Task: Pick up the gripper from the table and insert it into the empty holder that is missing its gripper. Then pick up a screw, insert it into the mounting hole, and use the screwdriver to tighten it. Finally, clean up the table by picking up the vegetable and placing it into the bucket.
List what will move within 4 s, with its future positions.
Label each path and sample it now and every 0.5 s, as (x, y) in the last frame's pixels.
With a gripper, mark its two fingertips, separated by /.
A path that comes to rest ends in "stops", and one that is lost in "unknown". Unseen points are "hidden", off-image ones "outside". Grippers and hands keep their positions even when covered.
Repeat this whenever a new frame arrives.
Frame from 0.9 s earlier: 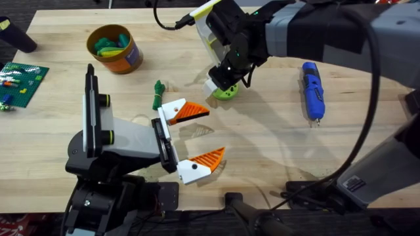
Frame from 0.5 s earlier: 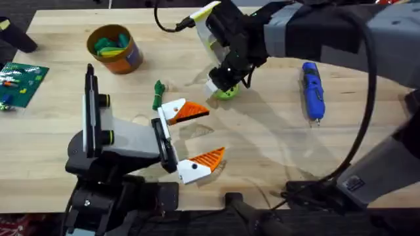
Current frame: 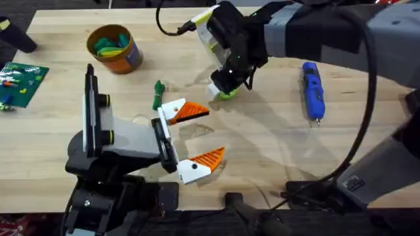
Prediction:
right gripper: (217, 94)/(219, 90) (218, 93)/(220, 90) (220, 93)/(221, 90) (220, 94)/(222, 90) (221, 93)/(222, 90) (222, 92)/(222, 88) (224, 90)/(222, 86) (229, 77)/(223, 71) (216, 59)/(218, 49)

